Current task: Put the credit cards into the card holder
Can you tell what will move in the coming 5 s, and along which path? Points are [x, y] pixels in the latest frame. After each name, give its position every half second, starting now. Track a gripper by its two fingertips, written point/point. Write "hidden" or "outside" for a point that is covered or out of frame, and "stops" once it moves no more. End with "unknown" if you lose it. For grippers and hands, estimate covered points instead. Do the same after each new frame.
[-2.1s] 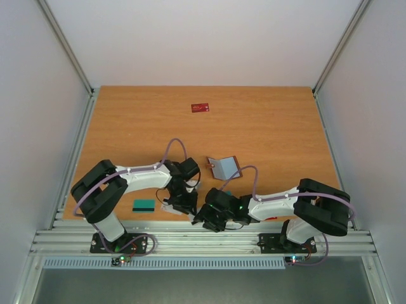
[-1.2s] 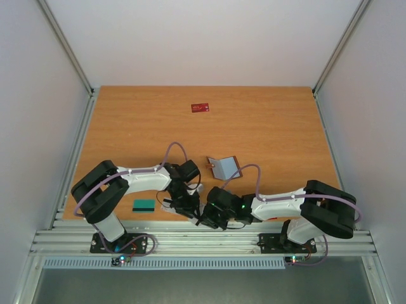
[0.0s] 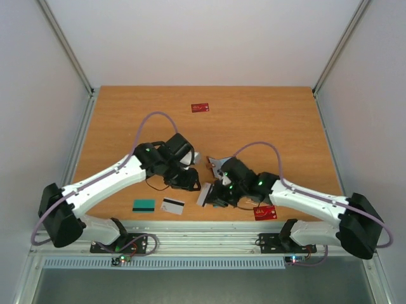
white card with black stripe: [205, 194] [209, 171] [205, 164] [201, 157] [204, 154] [209, 156] [218, 158] [233, 156] [215, 165] [207, 167] [210, 167]
robot's left gripper: [193, 188]/[201, 190] [190, 167]/[199, 169] [200, 162]/[203, 163] [201, 160]/[203, 161] [197, 156]/[199, 157] [199, 155]/[199, 155] [215, 161]/[215, 161] [235, 156]/[235, 156] [216, 165]/[216, 165] [208, 165]/[208, 165] [215, 165]/[215, 165]
robot's right gripper: [206, 201]/[206, 201] [214, 178]/[214, 178] [212, 173]/[212, 173] [208, 166]/[208, 166] [212, 162]/[212, 162] [211, 163]/[211, 163] [239, 146]/[242, 146] [246, 157]/[249, 159] [244, 159]/[246, 160] [236, 159]/[238, 160] [238, 157]/[241, 158]

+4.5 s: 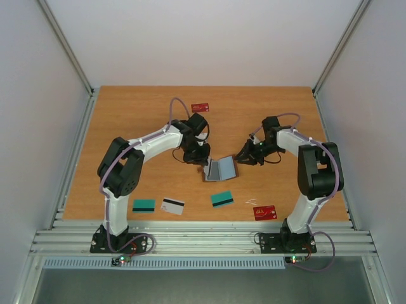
white card with black stripe: [207, 167] [210, 167] [214, 168] [216, 168] [217, 168] [218, 168] [219, 168] [222, 167] [225, 167] stops
robot's left gripper: [209, 165]/[209, 165] [215, 165]/[215, 165] [216, 167]/[216, 167] [218, 167]/[218, 167] [218, 168]/[218, 168] [220, 168]/[220, 168] [221, 167]/[221, 167] [224, 167]/[224, 167] [225, 166]/[225, 166] stops
robot's right gripper: [235, 159]/[238, 160] [237, 157]/[240, 158] [233, 163]/[234, 163] [233, 169]/[234, 169] [233, 169]/[234, 169] [233, 169]/[234, 170] [233, 169]/[235, 170] [240, 171]/[242, 172] [239, 174]/[240, 175] stops

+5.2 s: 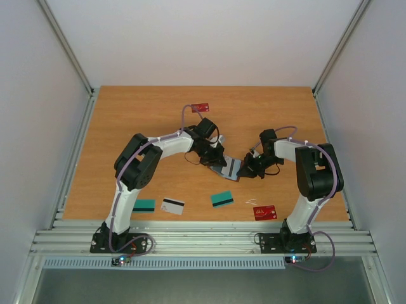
white card with black stripe: [228, 167] [229, 167] [227, 171] [225, 174] [223, 176] [220, 177] stops
brown card holder with clear sleeves: [225, 168] [225, 168] [223, 170] [221, 173] [219, 174] [216, 173] stops
robot's left gripper: [227, 167]/[227, 167] [228, 167]/[228, 167] [228, 175]/[231, 175] [223, 176]/[230, 175] [220, 175]/[229, 175] [217, 173]/[235, 175] [214, 173]/[234, 174] [212, 171]/[228, 171] [216, 171]/[221, 171] [216, 173]/[218, 174] [216, 173]/[216, 173]
robot's right gripper: [237, 175]/[238, 175] [237, 175]/[238, 175] [237, 175]/[239, 175] [240, 173]/[243, 174] [236, 173]/[239, 174] [236, 174]/[239, 175] [235, 170]/[239, 171] [234, 168]/[237, 169] [231, 169]/[234, 171] [230, 171]/[233, 172] [227, 170]/[231, 171]

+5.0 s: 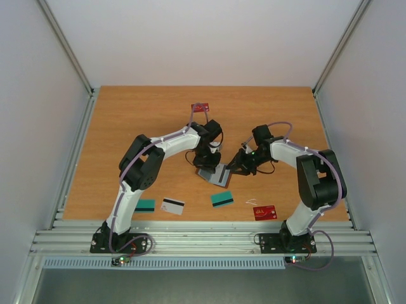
brown card holder with clear sleeves: [214, 174] [213, 174] [213, 174] [224, 176] stops
robot's left gripper: [216, 173]/[216, 173] [215, 174]/[215, 174] [216, 174]/[216, 174] [219, 172]/[221, 172] [212, 167]/[215, 167] [211, 171]/[213, 171] [211, 171]/[214, 171] [207, 158]/[212, 157] [180, 173]/[188, 173] [152, 192]/[175, 184] [158, 192]/[173, 186]
robot's right gripper: [226, 169]/[230, 171] [224, 171]/[227, 173] [222, 174]/[222, 174] [229, 173]/[229, 173] [231, 174]/[231, 174] [219, 174]/[224, 175] [214, 173]/[222, 174] [210, 168]/[220, 169] [215, 176]/[225, 176] [209, 188]/[219, 186] [213, 190]/[223, 189]

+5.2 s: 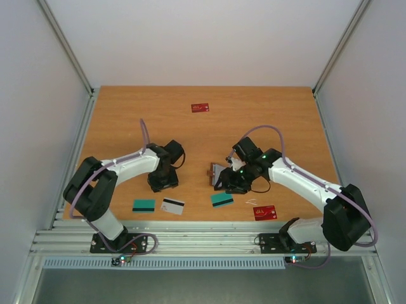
white card with black stripe: [173, 206] [174, 208] [177, 211] [182, 216] [183, 216] [183, 216] [183, 216] [182, 216] [182, 215] [182, 212] [187, 195]
robot's left gripper: [163, 192]/[174, 189] [166, 201]/[175, 199] [169, 207]/[179, 205] [175, 212]/[184, 210] [181, 203]/[189, 202] [173, 207]/[178, 208] [173, 212]/[177, 212] [174, 214]/[177, 214] [174, 214]/[176, 214] [174, 213]/[176, 214] [177, 193]/[184, 193]
robot's right gripper: [215, 192]/[225, 190] [218, 194]/[227, 193] [214, 206]/[223, 204] [208, 214]/[218, 212] [200, 220]/[211, 218] [192, 228]/[204, 227] [186, 226]/[197, 225] [183, 224]/[192, 224] [185, 223]/[190, 222] [189, 217]/[189, 217] [191, 203]/[191, 203]

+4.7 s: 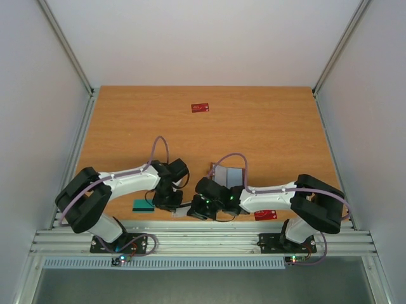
white card with black stripe: [183, 210] [190, 182] [197, 164] [204, 145] [207, 138] [213, 138] [222, 152] [223, 162] [222, 169] [221, 176] [222, 176]
robot's left gripper: [174, 212]/[177, 212] [177, 175]/[186, 176] [181, 156]/[191, 149] [199, 148]/[204, 136] [205, 140]/[206, 135] [208, 138]/[208, 138] [225, 146]/[225, 146] [223, 167]/[223, 167] [221, 174]/[221, 174] [223, 173]/[223, 173] [224, 174]/[224, 174]
robot's right gripper: [188, 214]/[188, 214] [196, 189]/[196, 189] [214, 162]/[214, 162] [219, 148]/[219, 148] [218, 146]/[218, 146] [218, 154]/[225, 135] [252, 151]/[263, 149] [248, 160]/[254, 163] [245, 167]/[249, 170] [241, 171]/[244, 172] [240, 178]/[241, 178]

